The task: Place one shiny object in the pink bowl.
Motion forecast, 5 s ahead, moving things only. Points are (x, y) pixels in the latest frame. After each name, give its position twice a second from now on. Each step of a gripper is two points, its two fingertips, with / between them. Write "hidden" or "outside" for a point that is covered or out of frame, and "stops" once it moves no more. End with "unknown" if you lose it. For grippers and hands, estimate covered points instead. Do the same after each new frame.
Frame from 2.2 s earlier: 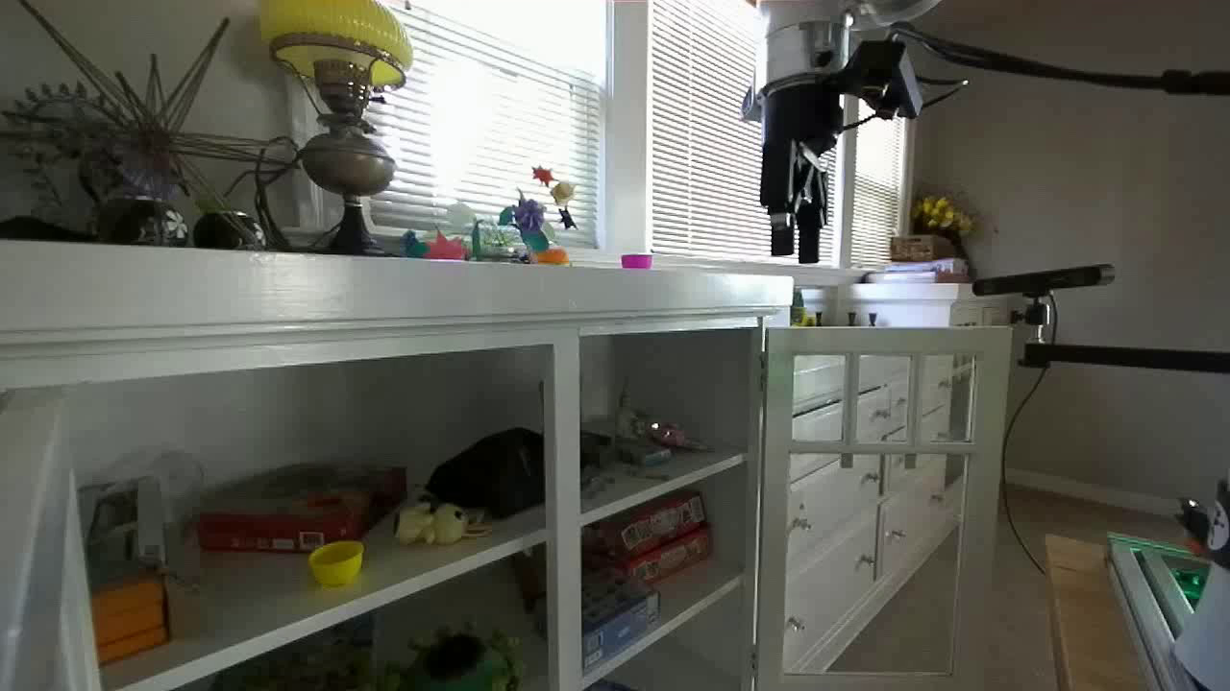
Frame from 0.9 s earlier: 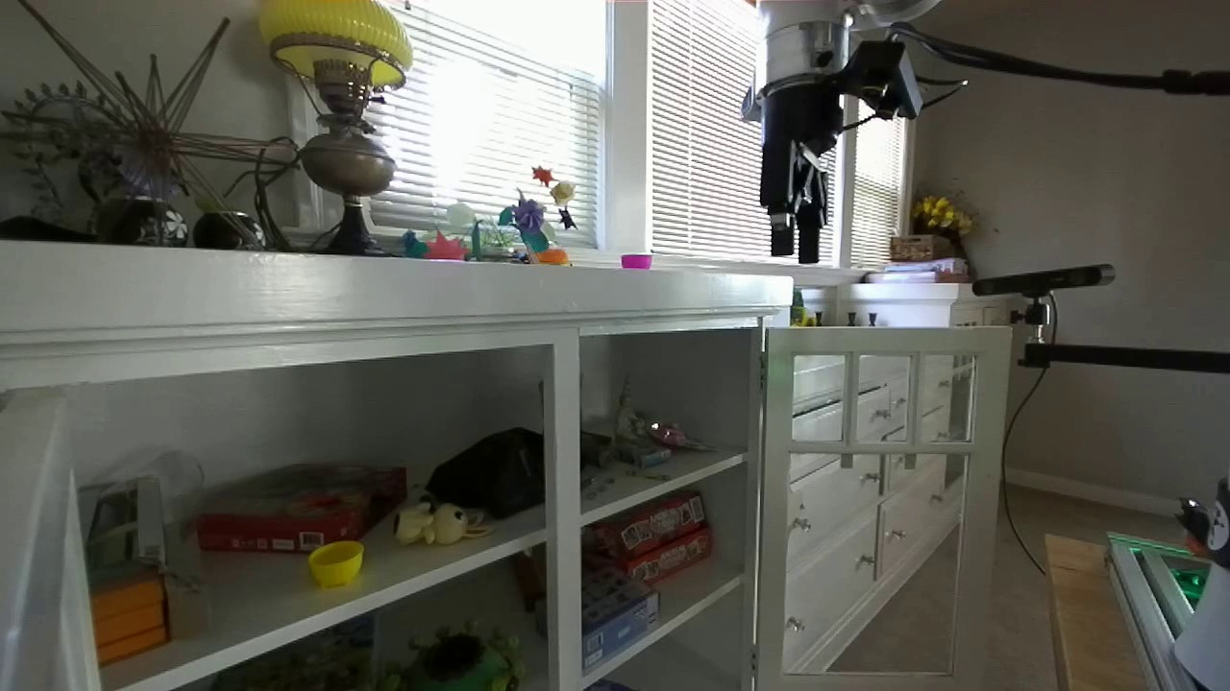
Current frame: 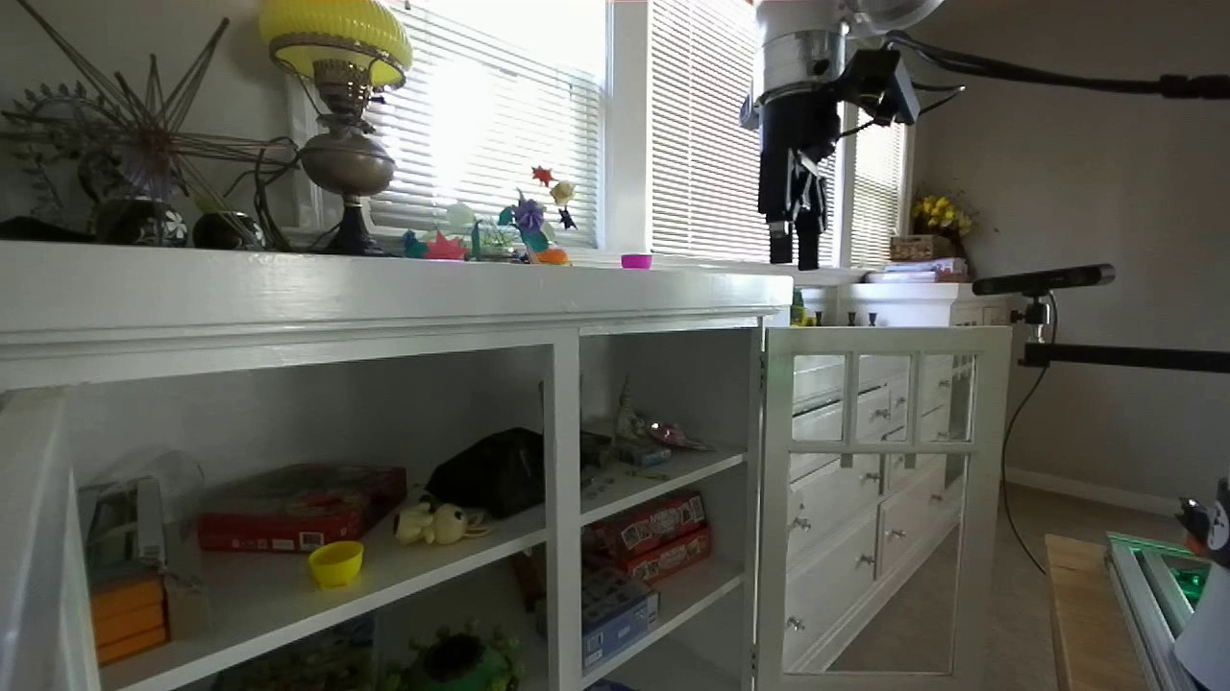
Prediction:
gripper: (807, 270)/(781, 265) (785, 331)/(748, 335) (763, 381)/(717, 391) (748, 407)/(699, 418) (735, 414)/(692, 429) (731, 418)/(690, 433) (729, 425)/(686, 440) (698, 441)/(653, 450) (677, 448)/(635, 460) (664, 469)/(623, 481) (650, 465)/(610, 476)

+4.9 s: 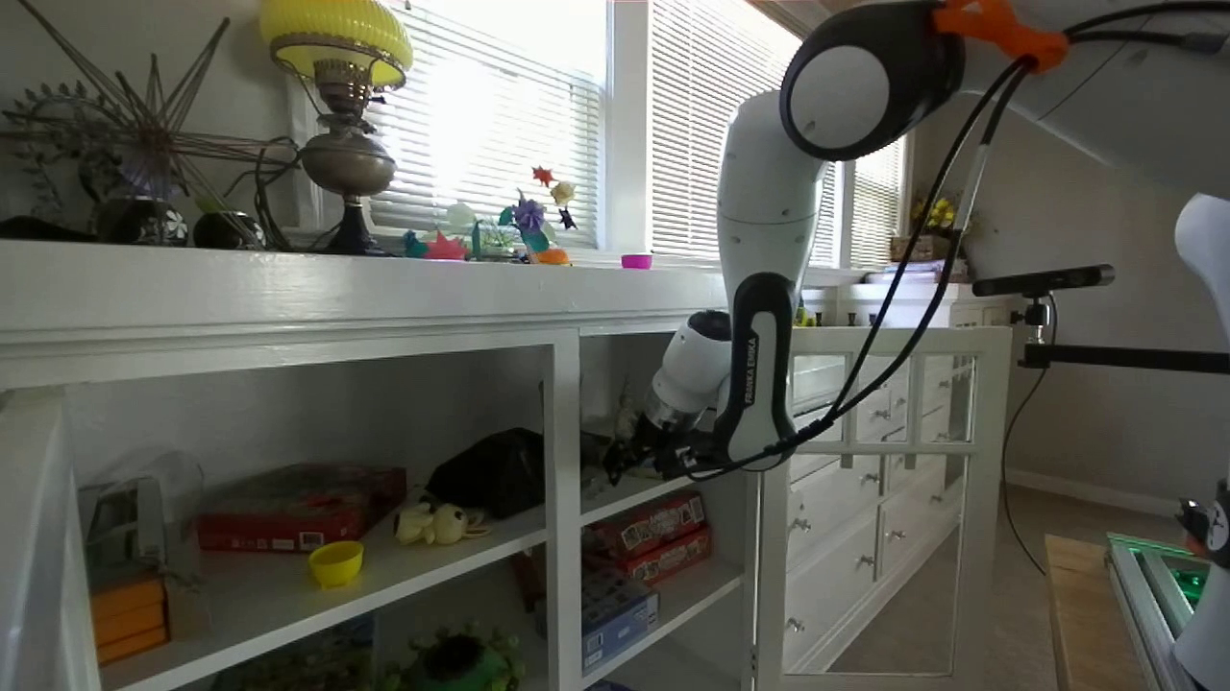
gripper: (654, 468)/(614, 480) (647, 462)/(607, 471) (640, 466)/(600, 474) (632, 471)/(598, 478) (627, 474)/(601, 480) (622, 473)/(599, 478) (615, 474)/(600, 478) (611, 475)/(601, 478) (611, 475)/(602, 477) (615, 473)/(606, 475) (614, 464)/(605, 466)

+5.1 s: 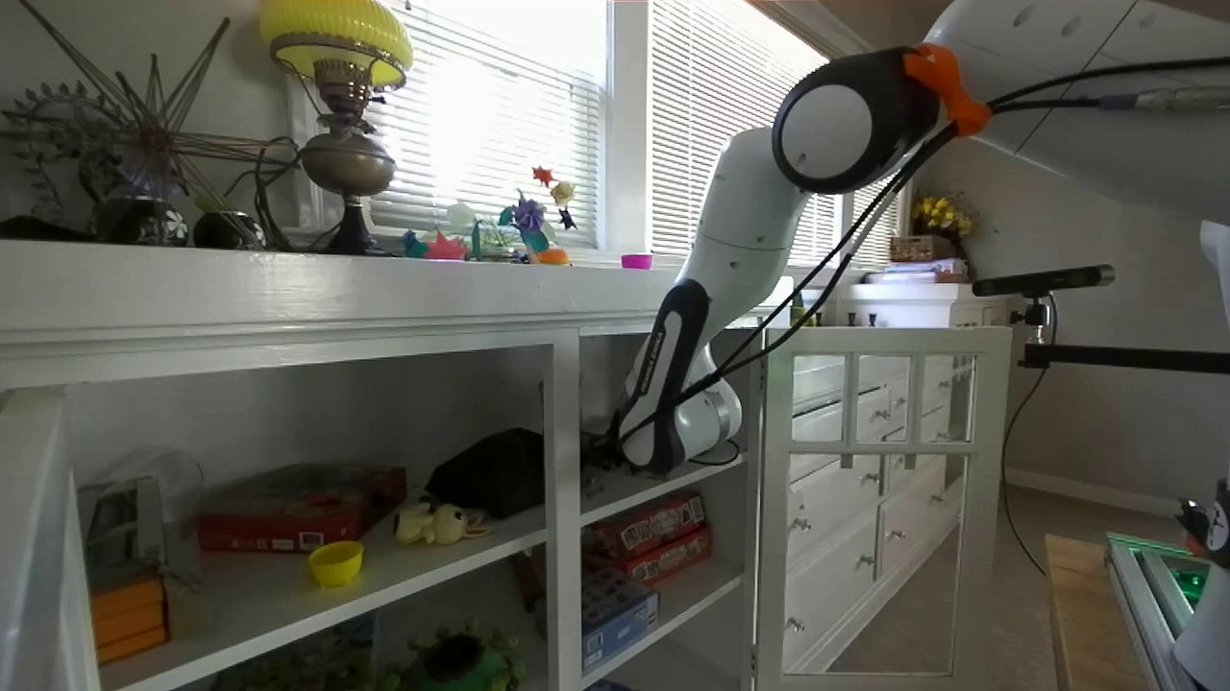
small shiny trinket: (596, 468) (615, 468) (639, 473) (656, 456) (669, 425) (665, 385) (650, 340) (659, 317) (655, 286) (653, 256) (651, 225)
gripper: (615, 463)/(606, 465) (627, 462)/(618, 465) (647, 473)/(637, 477) (661, 460)/(653, 465) (676, 429)/(669, 434) (675, 382)/(669, 386) (655, 340)/(648, 342) (665, 319)/(660, 321) (661, 289)/(654, 290) (648, 254)/(640, 253) (648, 219)/(639, 217)

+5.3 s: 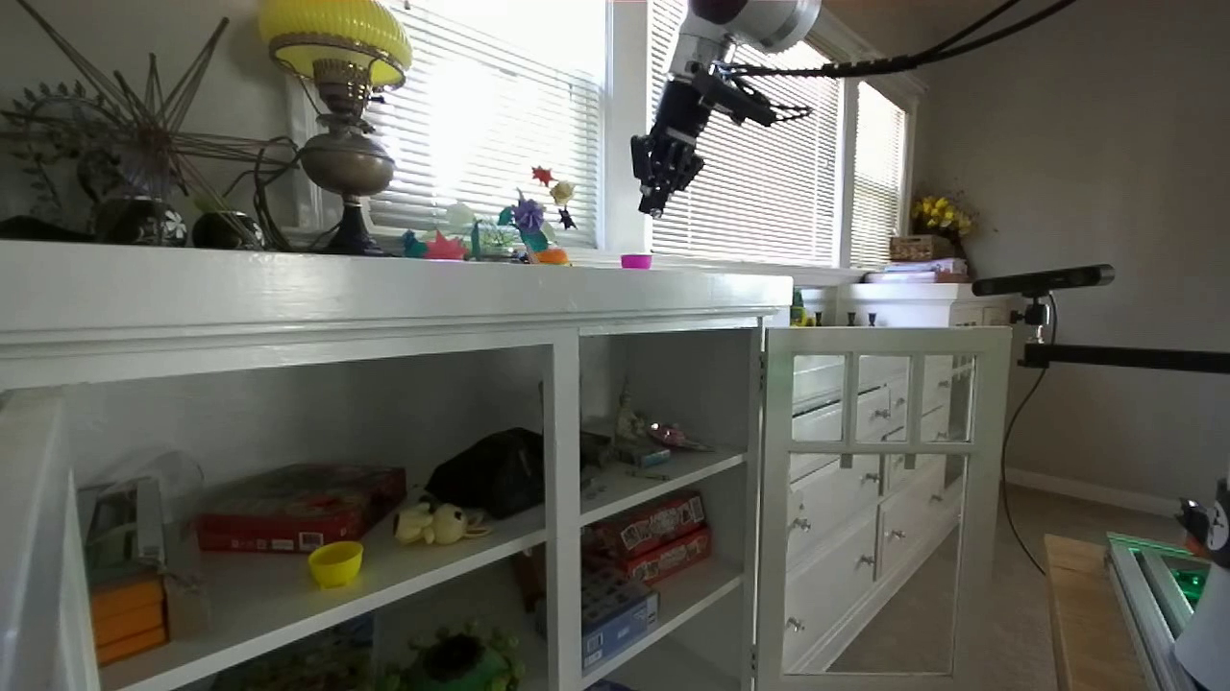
small shiny trinket: (650, 209) (655, 215) (653, 223) (650, 230) (647, 237) (642, 239) (637, 238) (631, 252) hidden hidden hidden
gripper: (656, 215)/(647, 213) (663, 221)/(653, 219) (660, 225)/(650, 224) (658, 231)/(648, 230) (656, 238)/(646, 238) (649, 240)/(639, 239) (644, 239)/(634, 238) (641, 240)/(629, 238) (654, 235)/(619, 232) (666, 228)/(623, 225) (676, 204)/(633, 200)

